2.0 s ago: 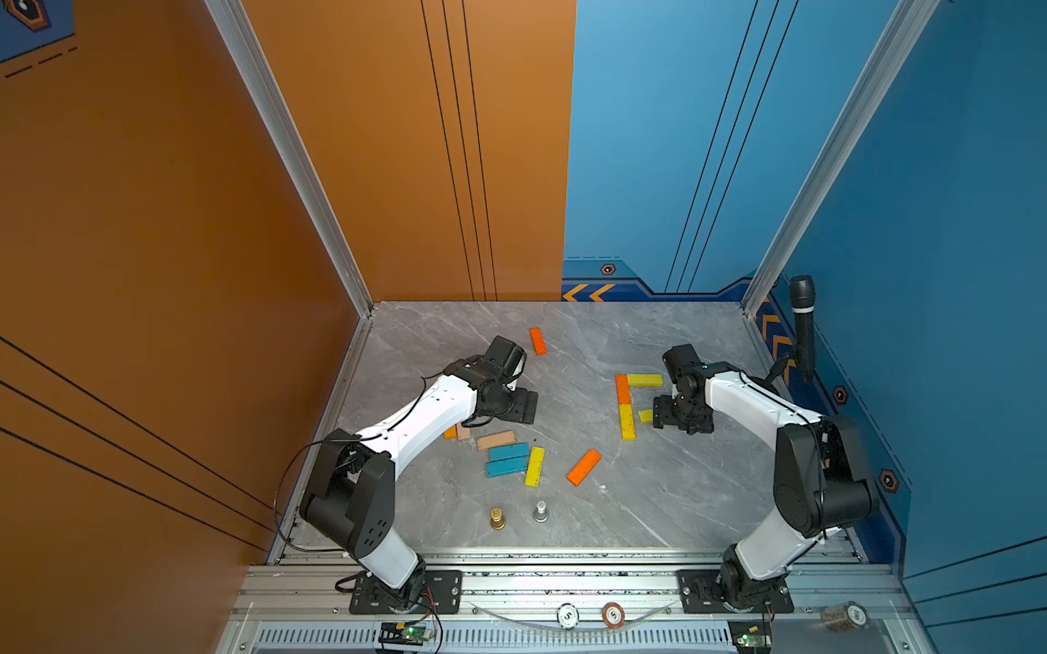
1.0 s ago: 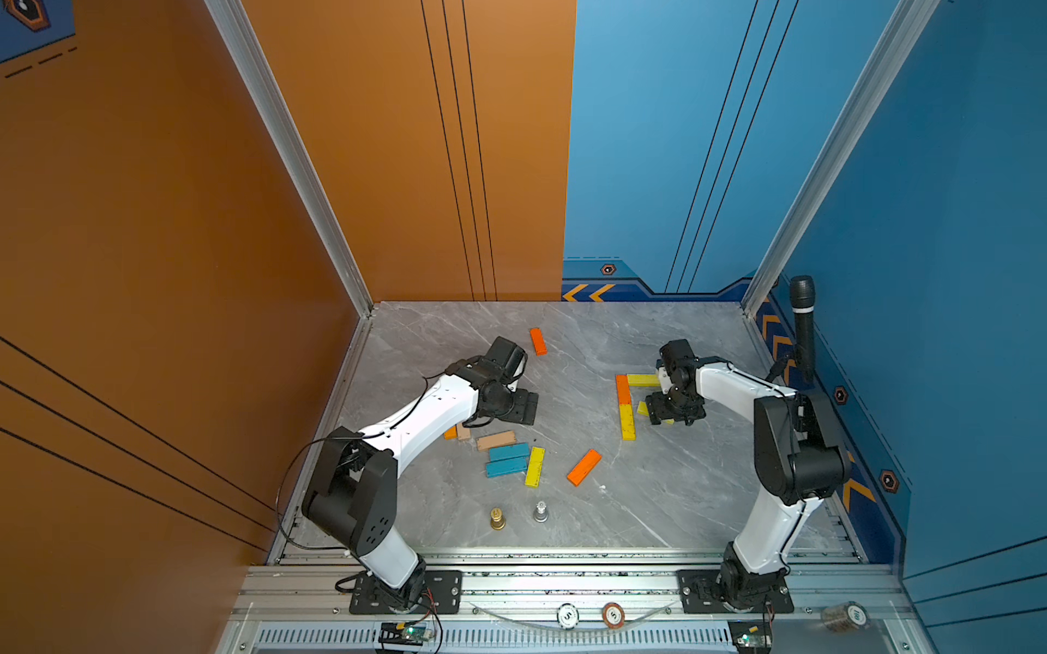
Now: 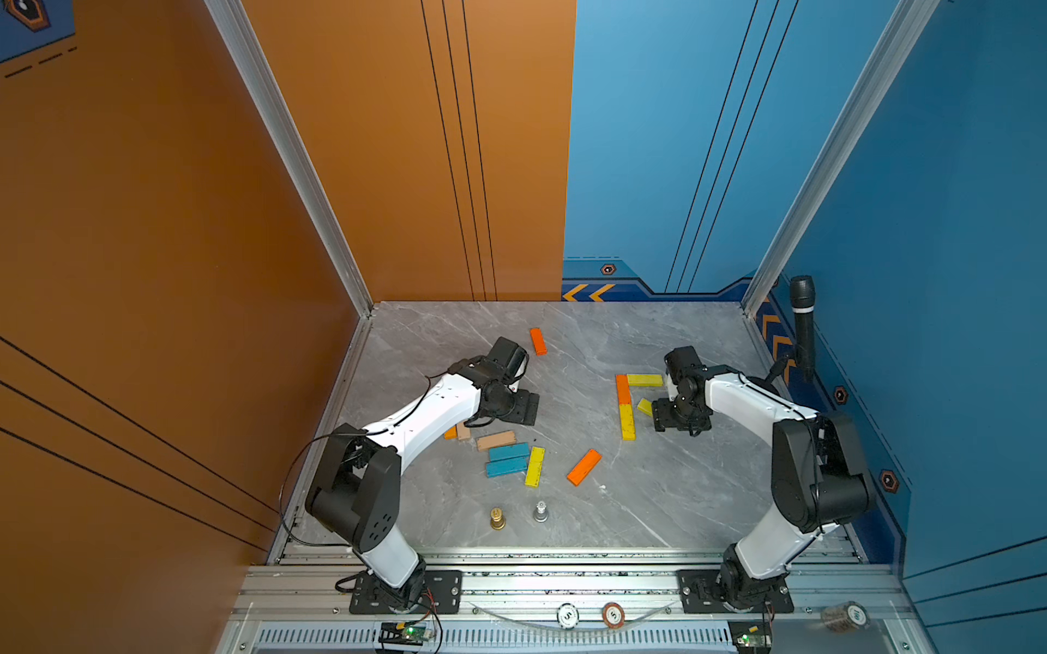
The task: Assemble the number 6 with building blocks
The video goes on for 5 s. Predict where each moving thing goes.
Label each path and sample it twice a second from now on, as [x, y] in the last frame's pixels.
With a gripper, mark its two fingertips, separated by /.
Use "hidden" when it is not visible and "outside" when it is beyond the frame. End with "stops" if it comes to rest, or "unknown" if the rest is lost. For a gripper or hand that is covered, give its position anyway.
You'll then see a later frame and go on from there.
robot's right gripper: [657, 426]/[687, 426] [666, 430]/[694, 431] [674, 421]/[701, 424] [671, 412]/[698, 416] [656, 400]/[680, 409] [655, 402]/[677, 414] [652, 404]/[673, 417] [651, 405]/[672, 418] [645, 408]/[666, 420] [635, 414]/[655, 427] [628, 414]/[647, 428]

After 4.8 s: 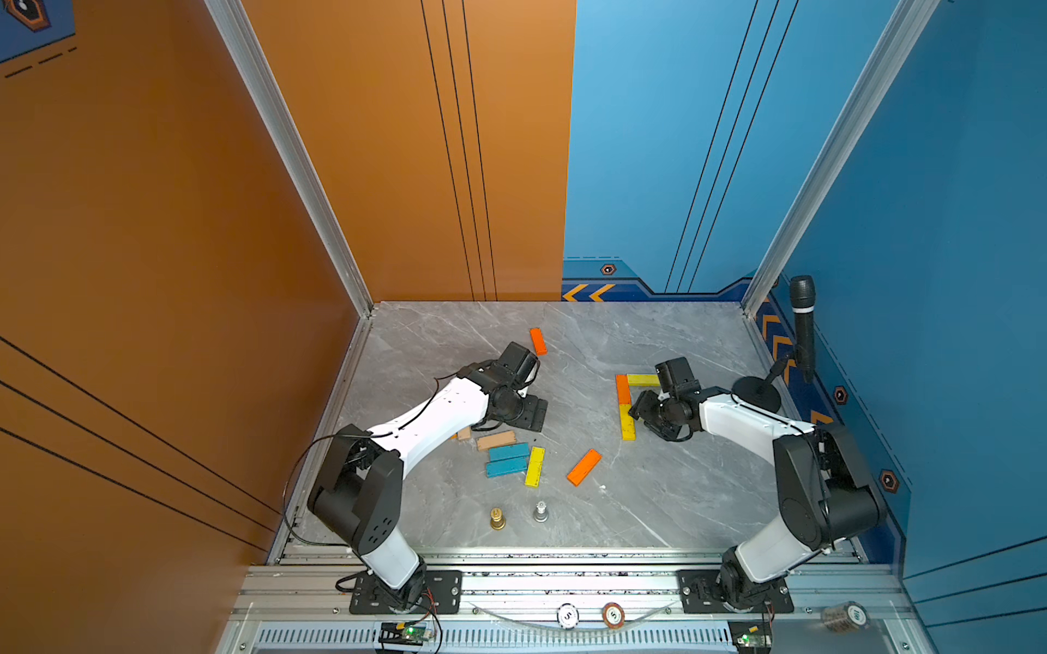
robot's right gripper: [630, 413]/[650, 427] [626, 410]/[645, 424] [622, 404]/[641, 418] [645, 396]/[665, 410] [674, 417]/[688, 427] [671, 425]/[684, 433] [669, 419]/[683, 426] [675, 409]/[689, 417] [680, 399]/[694, 406] [677, 410]/[694, 417] [674, 413]/[692, 420]

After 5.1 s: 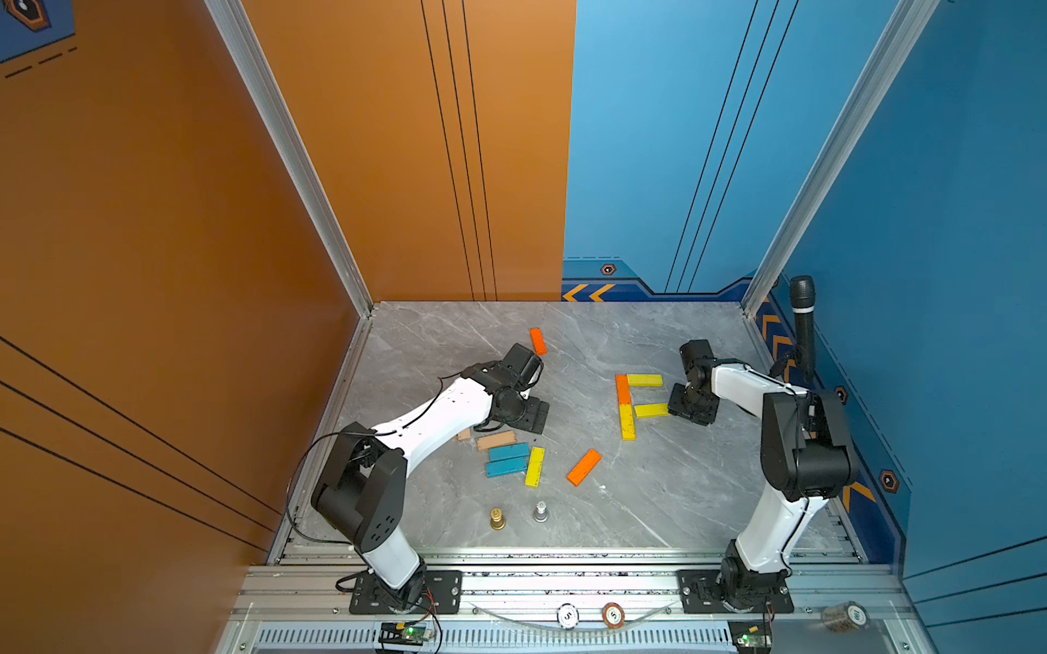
robot's left gripper: [506, 414]/[542, 423] [506, 414]/[542, 423] [506, 414]/[542, 423] [507, 414]/[543, 424] [507, 414]/[543, 424] [507, 414]/[543, 424] [507, 414]/[543, 424] [501, 411]/[536, 421] [465, 393]/[504, 394] stops
robot's right gripper: [674, 414]/[691, 420] [672, 415]/[690, 421] [676, 411]/[696, 417] [674, 415]/[697, 422] [673, 413]/[698, 419] [672, 412]/[697, 418] [680, 393]/[707, 401] [618, 423]/[644, 432] [576, 456]/[601, 463] [571, 464]/[594, 473] [574, 469]/[590, 474]

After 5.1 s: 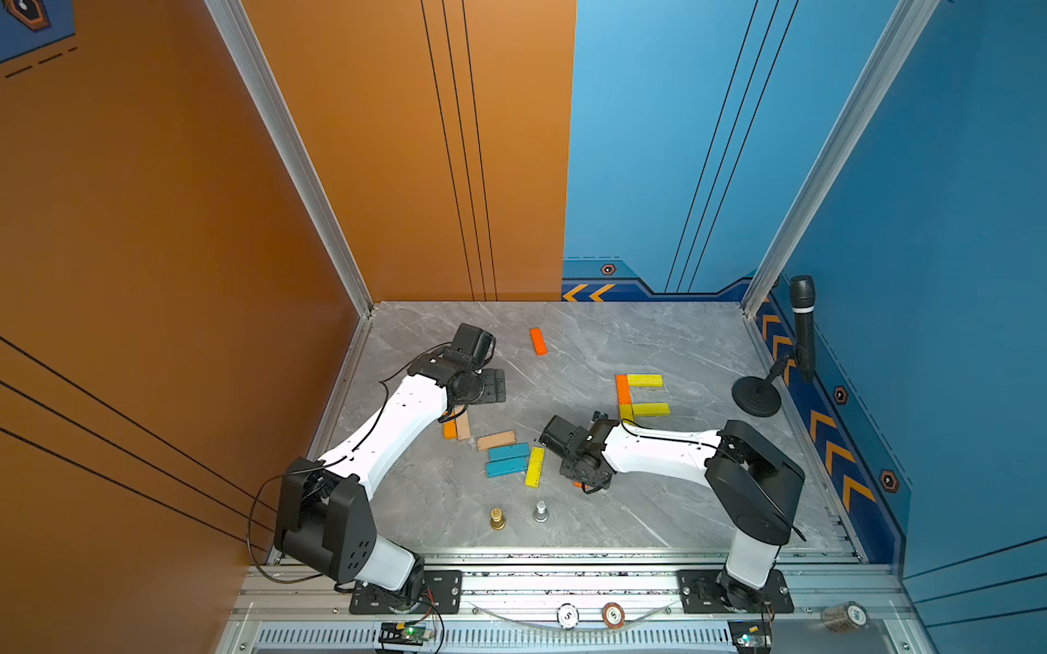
orange block: [589, 471] [630, 458] [682, 451] [674, 453] [669, 440] stops
robot's left gripper: [460, 392]/[498, 389] [473, 397]/[510, 395] [484, 401]/[522, 402] [489, 404]/[527, 407] stops
robot's right gripper: [578, 470]/[591, 474] [619, 455]/[631, 456] [676, 452]/[689, 455] [668, 454]/[681, 455] [661, 442]/[676, 443] [658, 433]/[679, 435] [671, 415]/[693, 421] stops

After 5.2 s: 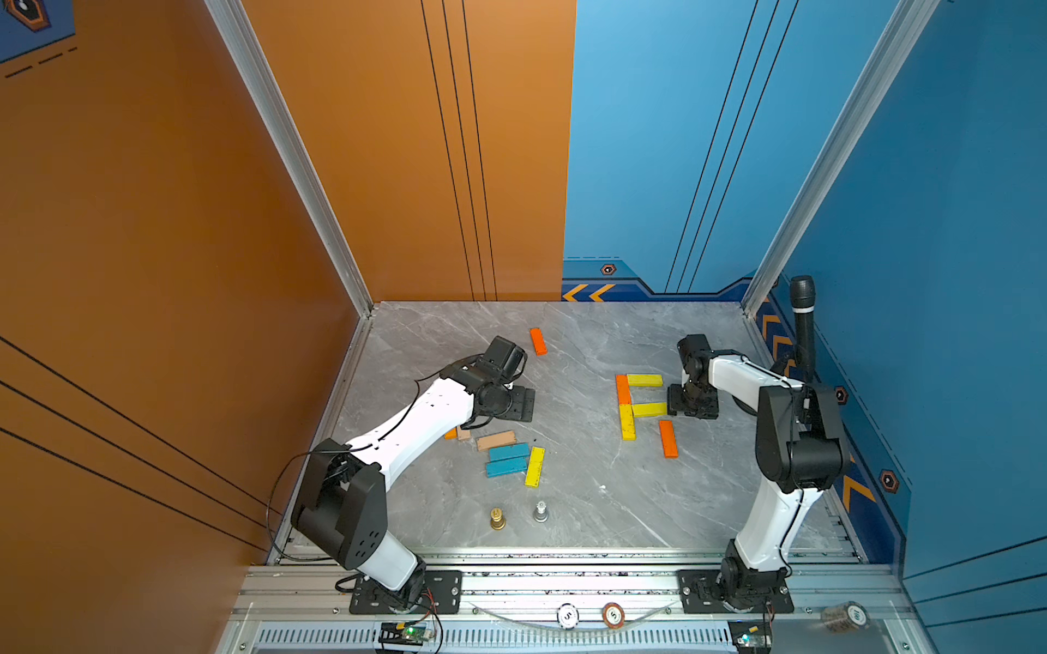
robot's right gripper: [672, 414]/[698, 416] [671, 414]/[699, 417] [675, 412]/[703, 416] [659, 428]/[682, 430] [660, 441]/[679, 442] [661, 442]/[674, 443] stops

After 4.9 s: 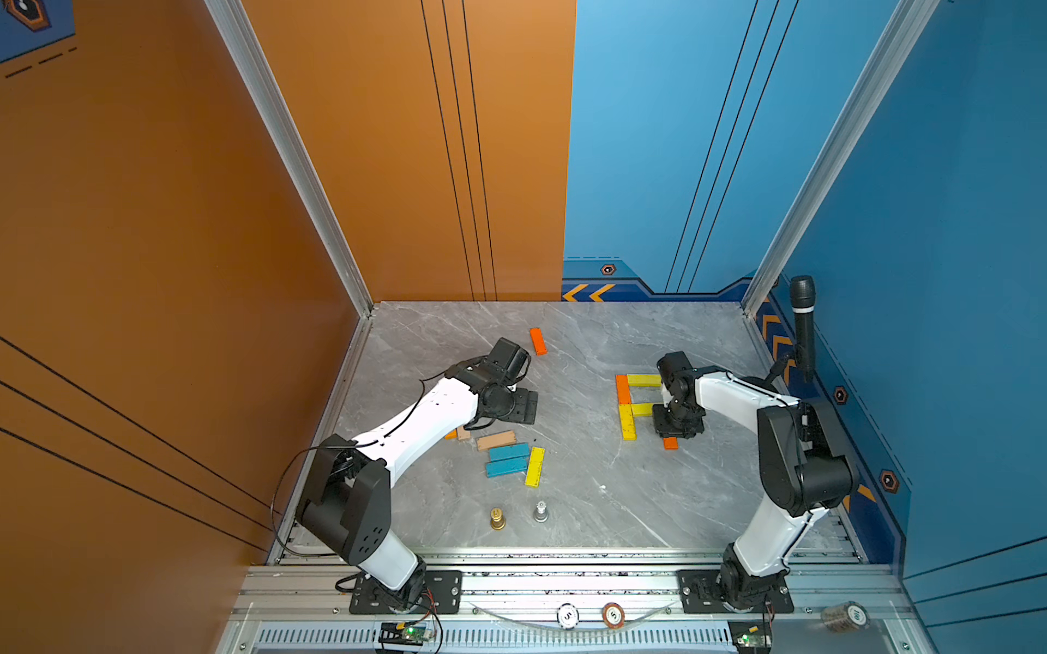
yellow block: [535, 466] [535, 466] [535, 466] [535, 466] [535, 466] [535, 466] [535, 466] [535, 466] [542, 468] [566, 472] [612, 478]
robot's left gripper: [495, 408]/[532, 413] [495, 408]/[532, 413] [495, 408]/[532, 413] [498, 410]/[535, 416] [520, 439]/[547, 447] [532, 462]/[553, 469] [532, 463]/[553, 470] [529, 461]/[551, 467] [529, 465]/[548, 470] [562, 470]/[574, 476] [615, 473]/[625, 482]
robot's right gripper: [661, 435]/[674, 435] [659, 435]/[672, 435] [657, 435]/[674, 435] [653, 402]/[678, 404] [647, 434]/[673, 440] [648, 438]/[675, 444] [647, 442]/[674, 448] [647, 444]/[673, 449] [647, 444]/[674, 449] [678, 424]/[702, 436] [709, 418]/[732, 435]

